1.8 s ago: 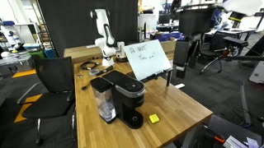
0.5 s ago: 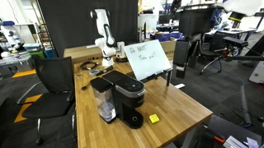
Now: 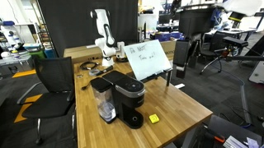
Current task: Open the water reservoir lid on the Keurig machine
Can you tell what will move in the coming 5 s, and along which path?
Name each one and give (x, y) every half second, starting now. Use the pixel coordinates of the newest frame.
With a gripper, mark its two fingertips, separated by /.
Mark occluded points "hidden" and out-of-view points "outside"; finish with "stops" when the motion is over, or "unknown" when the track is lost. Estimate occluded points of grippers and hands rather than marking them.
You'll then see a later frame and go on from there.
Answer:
gripper: (191, 67)/(181, 77) (203, 88)/(198, 106) (206, 93)/(207, 117) (176, 85)/(178, 108) (167, 86)/(169, 106) (161, 84)/(162, 102) (157, 86)/(158, 103) (151, 85)/(151, 102) (146, 82)/(145, 99) stops

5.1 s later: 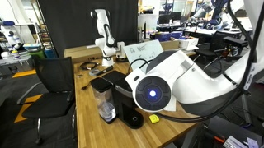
gripper: (146, 82)/(145, 99) (146, 82)/(145, 99) (146, 82)/(145, 99) (147, 85)/(146, 102) (145, 85)/(144, 102) (143, 81)/(143, 98) (141, 80)/(141, 96) (140, 79)/(141, 95) (138, 78)/(139, 95) (137, 77)/(137, 93) (137, 76)/(137, 92)

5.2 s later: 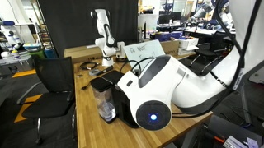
black lid with silver handle: (130, 85) (129, 82) (128, 80) (126, 76) hidden hidden hidden hidden hidden hidden hidden
gripper: (136, 75)/(137, 91) (137, 71)/(137, 87) (136, 67)/(136, 83) (131, 58)/(132, 75) (129, 55)/(129, 71) (124, 50)/(124, 66) (123, 50)/(123, 65) (117, 54)/(117, 70) (109, 68)/(108, 86) (115, 83)/(109, 101) (119, 85)/(110, 102)

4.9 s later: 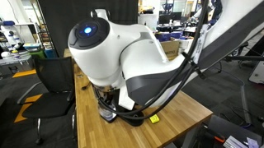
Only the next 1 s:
gripper: (119, 85)/(110, 102) (122, 85)/(112, 102) (125, 87)/(115, 104)

